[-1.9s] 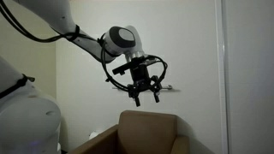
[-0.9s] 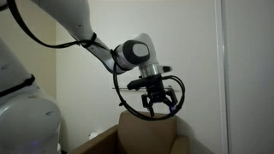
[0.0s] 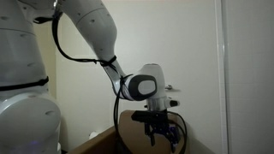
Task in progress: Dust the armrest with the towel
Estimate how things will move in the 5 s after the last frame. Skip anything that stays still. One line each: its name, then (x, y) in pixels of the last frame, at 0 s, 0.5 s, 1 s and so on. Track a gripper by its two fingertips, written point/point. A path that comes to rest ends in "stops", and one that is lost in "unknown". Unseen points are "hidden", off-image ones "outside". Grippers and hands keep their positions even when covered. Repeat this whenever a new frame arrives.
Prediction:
gripper: (173, 151)/(154, 145) outside outside outside outside outside outside outside outside outside outside

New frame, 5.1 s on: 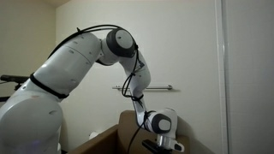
white towel: hidden hidden (173, 151) (175, 152) hidden hidden hidden hidden (176, 145) (184, 152) (184, 152)
gripper: outside outside outside outside outside outside outside outside (173, 151)/(172, 151) outside outside

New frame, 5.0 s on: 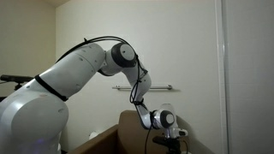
white towel: (184, 152) hidden hidden hidden (175, 141) hidden hidden hidden hidden (178, 145) hidden
gripper: outside outside outside outside (174, 149)/(174, 149) outside outside outside outside (175, 149)/(175, 149) outside

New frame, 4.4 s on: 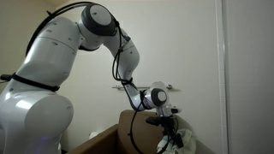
white towel: (178, 145) hidden hidden hidden hidden hidden hidden hidden hidden hidden (146, 152)
gripper: (176, 152)/(175, 152) (164, 152)/(164, 152) outside outside outside outside outside outside outside outside outside

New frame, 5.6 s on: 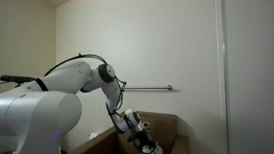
white towel: (153, 151) (151, 152) hidden hidden hidden hidden hidden hidden hidden (166, 150) hidden

